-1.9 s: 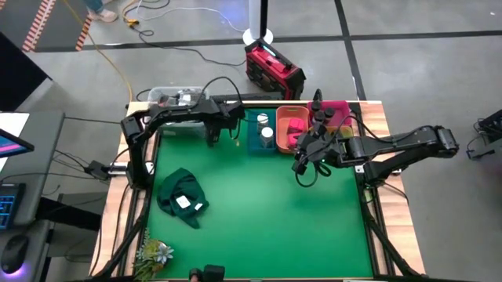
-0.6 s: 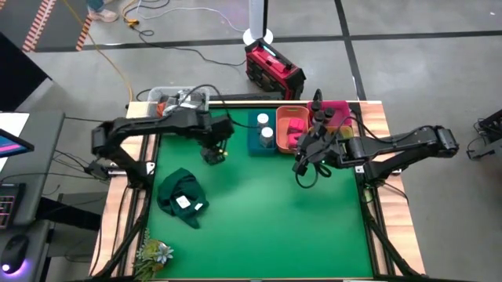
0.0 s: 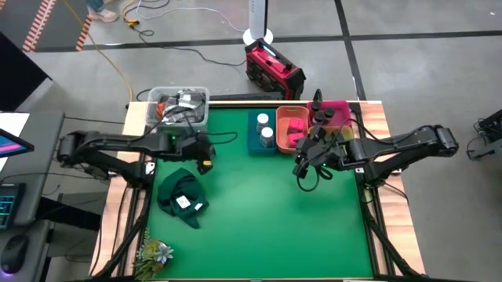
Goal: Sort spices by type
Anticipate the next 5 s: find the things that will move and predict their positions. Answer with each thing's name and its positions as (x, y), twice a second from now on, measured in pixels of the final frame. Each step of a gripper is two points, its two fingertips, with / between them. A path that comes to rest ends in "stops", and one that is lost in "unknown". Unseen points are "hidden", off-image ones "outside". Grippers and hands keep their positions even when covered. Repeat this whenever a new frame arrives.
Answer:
black spice container: (202, 156) (202, 156) (203, 156) (210, 158) (222, 167) (236, 181) (237, 183) (238, 183) (239, 183) (239, 182) (245, 177)
robot's left gripper: (203, 144)/(210, 154) (204, 144)/(211, 153) (204, 148)/(210, 158) (208, 151)/(211, 157) (221, 161)/(223, 167) (234, 178)/(234, 184) (234, 181)/(235, 188) (235, 179)/(235, 185) (236, 180)/(236, 187) (238, 179)/(237, 186) (236, 171)/(237, 186)
robot's right gripper: (288, 152)/(293, 141) (288, 152)/(293, 141) (288, 152)/(293, 141) (288, 152)/(293, 141) (272, 171)/(274, 160) (246, 181)/(246, 168) (238, 191)/(238, 174) (233, 190)/(233, 173) (232, 187)/(232, 171) (232, 186)/(232, 175) (235, 184)/(235, 175)

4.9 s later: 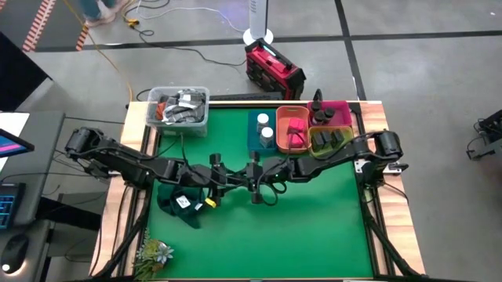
black spice container: (238, 180) (270, 164) (305, 148) (322, 140) (327, 140) (331, 140) stops
robot's left gripper: (237, 174)/(237, 186) (228, 160)/(232, 176) (230, 164)/(234, 179) (230, 166)/(233, 181) (229, 166)/(232, 181) (229, 166)/(232, 181) (230, 166)/(233, 181) (230, 166)/(233, 181) (230, 166)/(233, 181) (230, 164)/(233, 179) (217, 161)/(221, 177)
robot's right gripper: (233, 185)/(233, 176) (260, 171)/(261, 162) (303, 149)/(309, 142) (325, 132)/(333, 129) (338, 125)/(347, 123) (347, 119)/(356, 118) (340, 127)/(348, 126) (336, 129)/(345, 128) (333, 130)/(345, 129) (328, 125)/(340, 122) (317, 148)/(325, 137)

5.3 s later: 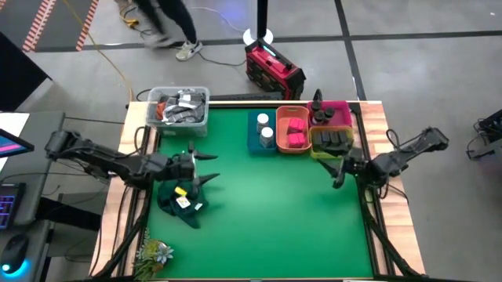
robot's left gripper: (218, 158)/(220, 174) (219, 149)/(221, 164) (208, 152)/(212, 166) (201, 169)/(200, 183) (195, 179)/(190, 194) stops
robot's right gripper: (318, 158)/(322, 147) (315, 169)/(314, 159) (314, 168)/(313, 160) (313, 169)/(312, 162) (311, 173)/(311, 166) stops

